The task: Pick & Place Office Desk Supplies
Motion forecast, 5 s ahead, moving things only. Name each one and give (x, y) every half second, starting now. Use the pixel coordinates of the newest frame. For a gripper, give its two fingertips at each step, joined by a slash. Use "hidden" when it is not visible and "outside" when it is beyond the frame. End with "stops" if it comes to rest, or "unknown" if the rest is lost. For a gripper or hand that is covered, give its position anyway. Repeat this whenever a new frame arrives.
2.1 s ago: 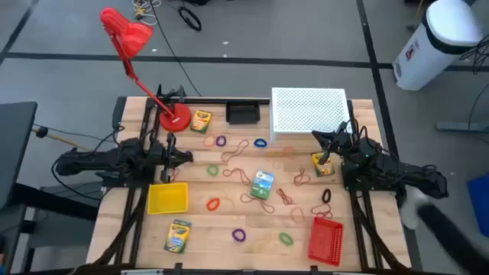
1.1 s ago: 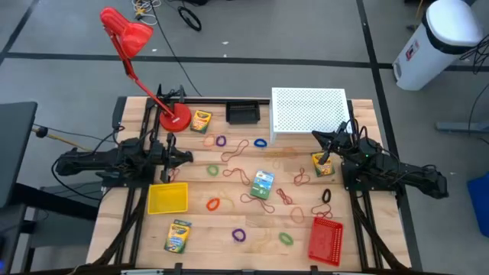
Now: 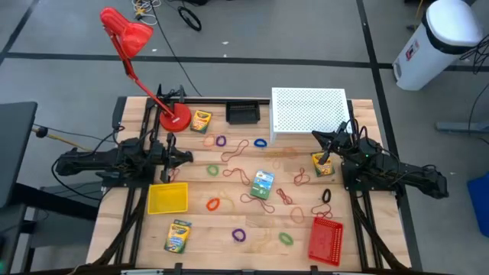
red plastic basket: (325, 241) (325, 241) (325, 241) (325, 241) (325, 241) (325, 241) (325, 241) (325, 241) (318, 237) (296, 213) (275, 174)
robot's left gripper: (192, 156)/(192, 158) (192, 156)/(191, 158) (188, 158)/(188, 160) (190, 153)/(190, 155) (193, 142)/(194, 142) stops
robot's right gripper: (312, 132)/(312, 132) (312, 132)/(312, 131) (313, 133)/(313, 133) (306, 144)/(306, 144) (295, 166)/(295, 166) (304, 194)/(304, 193) (321, 220)/(322, 216) (321, 224)/(322, 216) (320, 218)/(320, 218) (298, 194)/(299, 193) (294, 178)/(294, 178)

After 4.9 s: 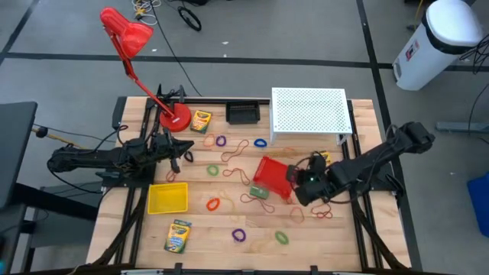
red plastic basket: (275, 177) (276, 161) (282, 163) (284, 162) (287, 161) (291, 156) (300, 132) (310, 109) (314, 102) stops
robot's right gripper: (296, 177)/(296, 178) (296, 166)/(296, 166) (292, 174)/(298, 175) (295, 181)/(297, 171) (292, 183)/(290, 173) (288, 181)/(288, 180) (284, 191)/(284, 190) (304, 131)/(304, 130) (309, 119)/(309, 119) stops

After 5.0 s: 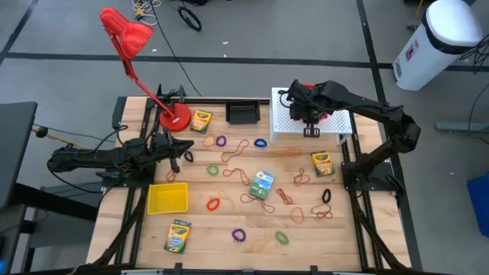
black plastic basket: (243, 112) (243, 112) (243, 112) (243, 112) (243, 112) (243, 112) (243, 112) (243, 112) (244, 112) (256, 141) (277, 170)
robot's right gripper: (307, 119)/(307, 118) (306, 120)/(307, 117) (310, 116)/(310, 110) (284, 125)/(284, 125) (239, 124)/(239, 124) (238, 124)/(239, 120) (239, 123)/(241, 114) (239, 124)/(241, 117) (241, 122)/(241, 121) (236, 137)/(236, 136) (273, 176)/(274, 175)

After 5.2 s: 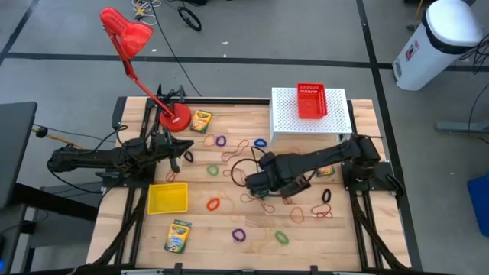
black plastic basket: (290, 177) (296, 173) (290, 175) (288, 176) (288, 176) (288, 176) (288, 176) (289, 175) (292, 169) (294, 138) (316, 113)
robot's right gripper: (278, 177)/(278, 177) (286, 173)/(286, 172) (275, 173)/(282, 169) (275, 184)/(276, 184) (276, 187)/(276, 186) (276, 187)/(276, 180) (295, 190)/(294, 179) (296, 196)/(295, 189) (291, 191)/(291, 190) (294, 165)/(294, 164) (323, 122)/(323, 121)

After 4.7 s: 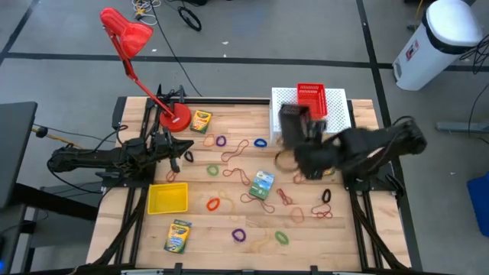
black plastic basket: (295, 126) (330, 104) (351, 101) (348, 103) (342, 102) stops
robot's right gripper: (301, 145)/(301, 145) (335, 119)/(336, 118) (351, 117)/(351, 117) (345, 117)/(345, 116) (341, 117)/(342, 116) stops

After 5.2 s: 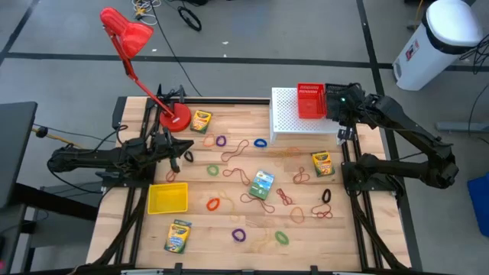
robot's right gripper: (341, 117)/(342, 112) (337, 120)/(337, 118) (338, 117)/(338, 117) (341, 116)/(342, 115) (351, 102)/(351, 102) (336, 105)/(336, 105) (330, 111)/(330, 111) (328, 110)/(329, 110) (339, 107)/(339, 107) (296, 129)/(296, 129) (287, 156)/(287, 156)

